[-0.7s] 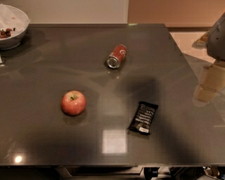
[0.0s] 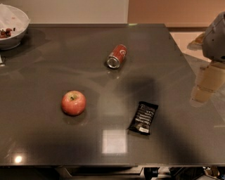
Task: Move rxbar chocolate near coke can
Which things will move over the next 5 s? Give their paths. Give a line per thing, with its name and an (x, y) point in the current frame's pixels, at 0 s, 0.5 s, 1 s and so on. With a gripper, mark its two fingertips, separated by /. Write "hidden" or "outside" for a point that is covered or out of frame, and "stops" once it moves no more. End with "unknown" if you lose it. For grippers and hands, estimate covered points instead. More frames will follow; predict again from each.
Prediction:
black rxbar chocolate: (143, 118) (143, 118) (143, 118) (143, 118) (143, 118) (143, 118) (143, 118) (144, 116) (143, 108) (140, 97) (134, 85)
robot gripper: (187, 47)/(195, 105) (167, 60)/(183, 115) (147, 72)/(171, 124) (137, 80)/(169, 127) (127, 88)/(167, 131) (130, 97)/(161, 128) (133, 106)/(154, 125) (136, 110)/(150, 121) (136, 102)/(147, 113) (135, 90)/(143, 101) (130, 78)/(136, 88)

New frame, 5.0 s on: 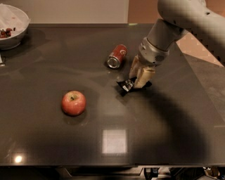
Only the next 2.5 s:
black rxbar chocolate: (134, 85) (130, 79) (129, 77) (129, 78) (131, 80) (133, 83)
robot gripper: (130, 78)/(136, 88) (128, 71)/(131, 75) (127, 66)/(129, 69) (126, 62)/(129, 68) (125, 58)/(130, 72) (124, 53)/(131, 77)

